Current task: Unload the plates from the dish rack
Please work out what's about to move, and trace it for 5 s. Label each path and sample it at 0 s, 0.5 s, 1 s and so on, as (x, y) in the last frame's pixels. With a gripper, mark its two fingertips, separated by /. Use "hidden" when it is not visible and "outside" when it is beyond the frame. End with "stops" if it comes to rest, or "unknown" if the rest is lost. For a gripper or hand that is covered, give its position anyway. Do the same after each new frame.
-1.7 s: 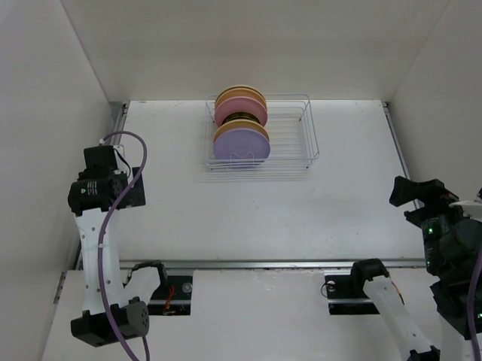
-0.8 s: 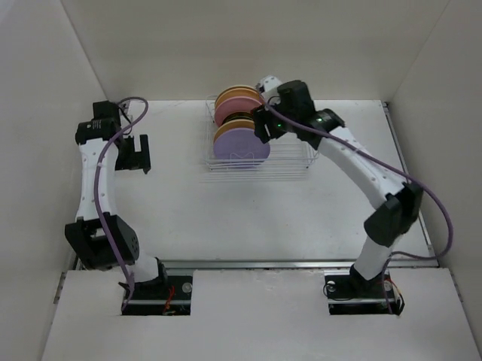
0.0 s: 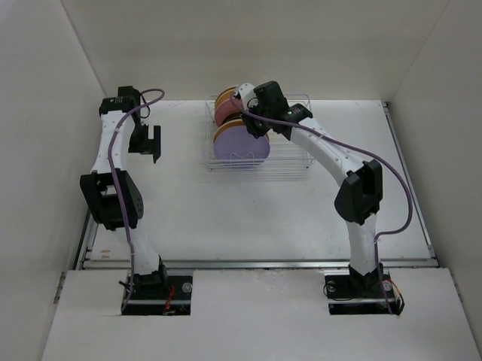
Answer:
purple plate: (242, 148) (240, 138) (231, 195) (223, 240) (222, 243) (226, 232) (230, 219) stops
plain yellow plate: (241, 139) (241, 139) (241, 139) (241, 139) (241, 139) (241, 139) (241, 139) (241, 139) (241, 139) (240, 139) (244, 121)
white wire dish rack: (261, 133) (261, 133) (261, 133) (261, 133) (261, 133) (261, 133) (261, 133) (261, 133) (261, 136) (262, 141) (262, 143)
robot's left gripper: (126, 162)/(155, 161) (135, 151)/(165, 152) (154, 135)/(181, 142) (165, 137)/(192, 147) (159, 154)/(186, 164) (153, 156)/(181, 165) (153, 156)/(181, 165) (157, 155)/(185, 163) (185, 150)/(208, 151) (197, 156)/(200, 156) (203, 157)/(204, 157)
robot's right gripper: (249, 131)/(252, 127) (260, 119)/(262, 117) (275, 102)/(275, 102) (260, 189)/(271, 183) (239, 227)/(246, 220) (247, 221)/(247, 221) (251, 205)/(266, 199) (239, 114)/(258, 105) (243, 126)/(247, 123) (251, 125)/(252, 124) (262, 110)/(264, 109)

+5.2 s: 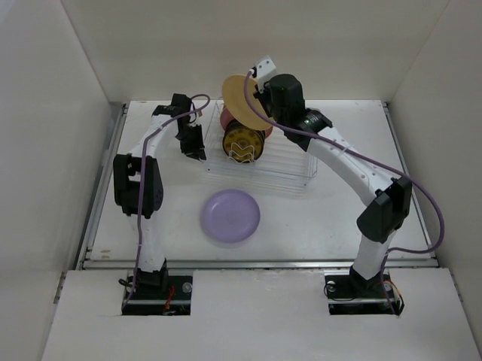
plain yellow plate: (247, 102) (242, 138) (234, 200) (232, 215) stops
small yellow patterned plate with dark rim: (243, 144) hidden (242, 140) (242, 140) (242, 140) (242, 140) (242, 140) (241, 127) (236, 142) (233, 143) (231, 145)
robot's right gripper: (269, 95)/(270, 94) (264, 130)/(265, 130) (250, 200)/(252, 199) (245, 201)/(257, 193) (241, 115)/(251, 109) (242, 128)/(249, 122) (245, 130)/(248, 127) (249, 119)/(251, 117) (273, 108)/(273, 108) (249, 149)/(260, 151) (247, 143)/(249, 143)

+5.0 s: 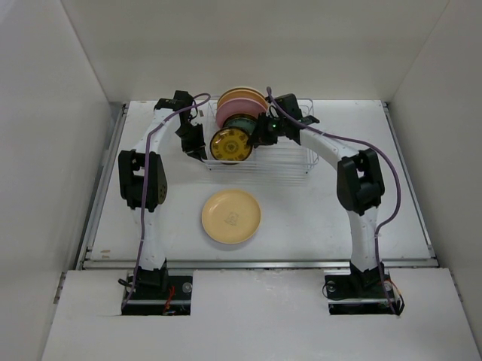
small yellow patterned plate with dark rim: (231, 145) (237, 131) (249, 124) (287, 213) (291, 217) stops
small teal patterned plate: (242, 135) (242, 135) (242, 135) (242, 135) (242, 135) (242, 135) (242, 135) (243, 133) (246, 128) (248, 123) (254, 111)
robot's left gripper: (204, 161)/(206, 160) (204, 161)/(206, 160) (204, 161)/(206, 160) (204, 161)/(206, 160) (204, 161)/(206, 160) (187, 151)/(205, 149) (211, 123)/(222, 128) (227, 120)/(236, 125) (230, 122)/(234, 125) (231, 123)/(233, 124) (232, 101)/(234, 102)
robot's right gripper: (247, 143)/(249, 143) (255, 138)/(255, 138) (269, 122)/(269, 122) (306, 211)/(306, 211) (307, 212)/(319, 218) (314, 158)/(336, 167) (311, 138)/(332, 146) (310, 135)/(329, 141) (309, 138)/(329, 143) stops

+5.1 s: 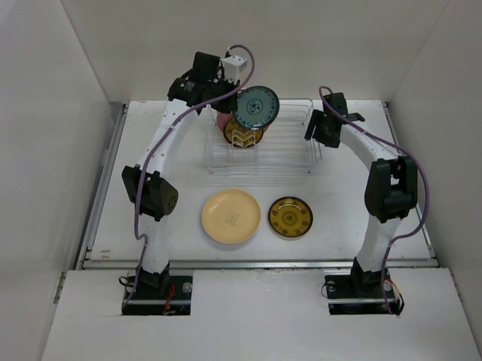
small teal patterned plate: (256, 108) (286, 200) (287, 214) (290, 216) stops
small yellow patterned plate with dark rim: (243, 131) (243, 131) (243, 131) (243, 131) (243, 131) (244, 131) (246, 127) (247, 115) (264, 140) (288, 202) (290, 218)
robot's left gripper: (236, 108)/(238, 108) (271, 192)/(273, 193) (271, 202)/(275, 206) (265, 172)/(273, 178) (226, 111)/(236, 118) (226, 122)/(234, 128) (227, 123)/(229, 124) (226, 112)/(228, 113) (236, 126)/(238, 127) (272, 204)/(273, 205) (276, 204)/(277, 205)
robot's right gripper: (308, 139)/(325, 144) (309, 145)/(326, 151) stops

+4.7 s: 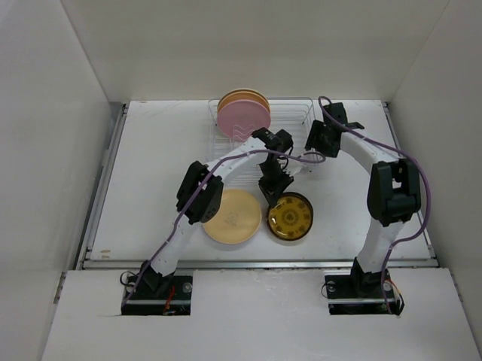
pink plate: (243, 120) (244, 119) (244, 118) (244, 118) (242, 118) (242, 118) (240, 114) (240, 96) (238, 112) (230, 184) (228, 214)
robot's left gripper: (273, 206)/(274, 207) (271, 196)/(281, 205) (237, 135)/(257, 143) (195, 136)/(217, 138) (207, 150)/(210, 150) stops
robot's right gripper: (308, 149)/(323, 154) (310, 148)/(326, 153) (312, 126)/(330, 131) (257, 104)/(272, 98) (255, 113)/(263, 109) (253, 106)/(263, 100) (259, 106)/(260, 105) (264, 102)/(264, 102) (278, 88)/(278, 88) (247, 189)/(247, 189) (247, 196)/(256, 187)

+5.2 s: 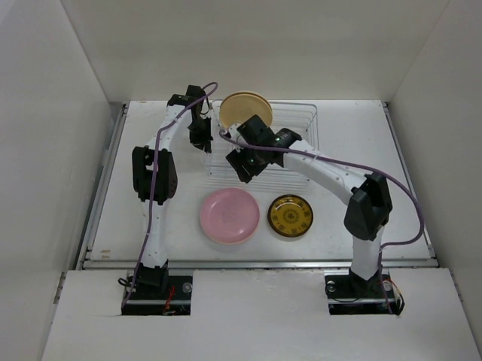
plain yellow plate: (246, 115) (246, 115) (246, 115) (246, 115) (240, 113) (247, 99) (242, 123) (233, 202) (231, 216) stops
robot's right gripper: (242, 178)/(253, 168) (258, 88)/(275, 84) (255, 98)/(260, 96) (256, 98)/(259, 97) (263, 110)/(263, 110) (273, 99)/(273, 99) (269, 120)/(269, 120) (256, 192)/(256, 192) (250, 201)/(256, 196) (252, 110)/(263, 104) (248, 108)/(258, 101)

